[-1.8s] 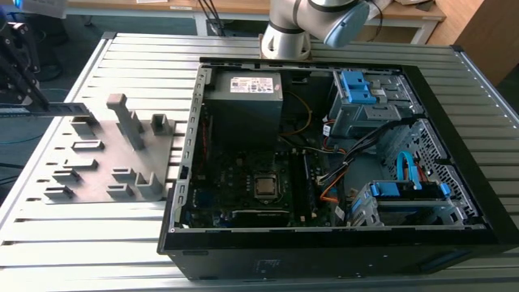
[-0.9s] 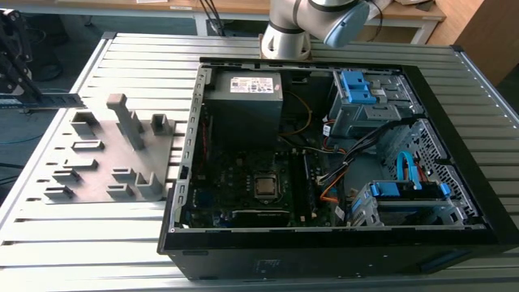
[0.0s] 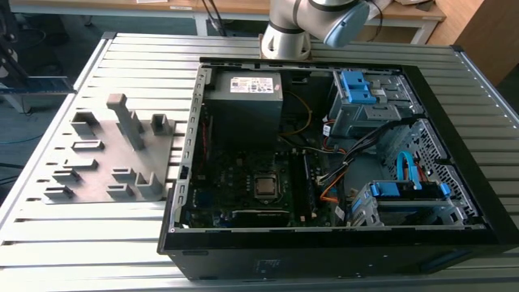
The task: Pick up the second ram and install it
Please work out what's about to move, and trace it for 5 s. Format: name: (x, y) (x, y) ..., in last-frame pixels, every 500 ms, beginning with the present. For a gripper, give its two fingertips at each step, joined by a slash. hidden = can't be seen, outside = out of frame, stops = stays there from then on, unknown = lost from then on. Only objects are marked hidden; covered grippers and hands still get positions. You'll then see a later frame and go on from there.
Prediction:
blue RAM stick: (17, 85) (8, 74) (3, 68) (1, 66) (14, 67) (27, 68) (42, 70) (59, 72) (74, 73) (87, 74) (99, 75)
gripper: (22, 84)/(21, 86) (13, 73)/(12, 75) (5, 64)/(4, 66) (5, 63)/(3, 65) (11, 64)/(10, 66) (32, 66)/(31, 68) (52, 69)/(51, 71) (69, 70)/(68, 72) (84, 72)/(83, 74) (95, 73)/(94, 75) (107, 74)/(106, 76)

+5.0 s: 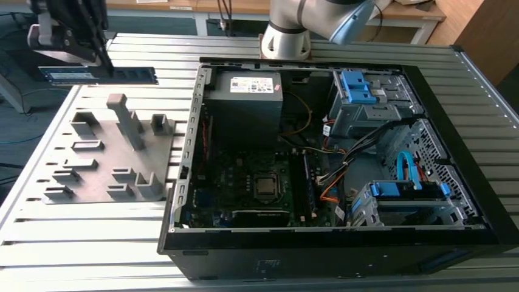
blue RAM stick: (99, 75) (112, 77) (124, 78) (134, 79) (145, 80) (155, 81) (164, 82) (178, 83) (190, 85) (206, 90) (221, 95)
gripper: (107, 74)/(106, 76) (120, 75)/(119, 77) (131, 77)/(131, 78) (141, 78)/(141, 80) (150, 79)/(150, 81) (160, 80)/(159, 82) (170, 81)/(170, 83) (182, 82)/(181, 84) (196, 84)/(196, 86) (212, 89)/(212, 91) (227, 94)/(227, 96)

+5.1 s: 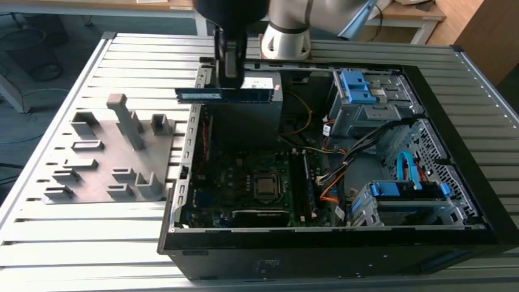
blue RAM stick: (224, 96) (233, 99) (242, 102) (252, 106) (259, 110) (264, 114) (270, 119) (277, 123) (285, 127) (287, 135) (288, 146)
gripper: (229, 95)/(229, 97) (240, 98)/(240, 100) (248, 102)/(248, 104) (257, 105)/(257, 107) (265, 109)/(265, 111) (269, 113)/(269, 115) (272, 117)/(273, 119) (280, 121)/(281, 123) (289, 125)/(289, 126) (292, 131)/(292, 132) (292, 145)/(293, 147)

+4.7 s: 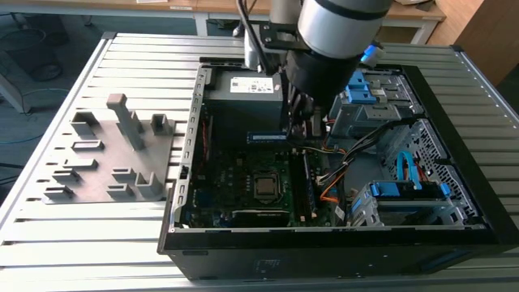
blue RAM stick: (288, 139) (288, 150) (288, 159) stops
gripper: (292, 136)/(292, 138) (293, 150)/(293, 152) (292, 156)/(293, 158) (292, 160)/(292, 162) stops

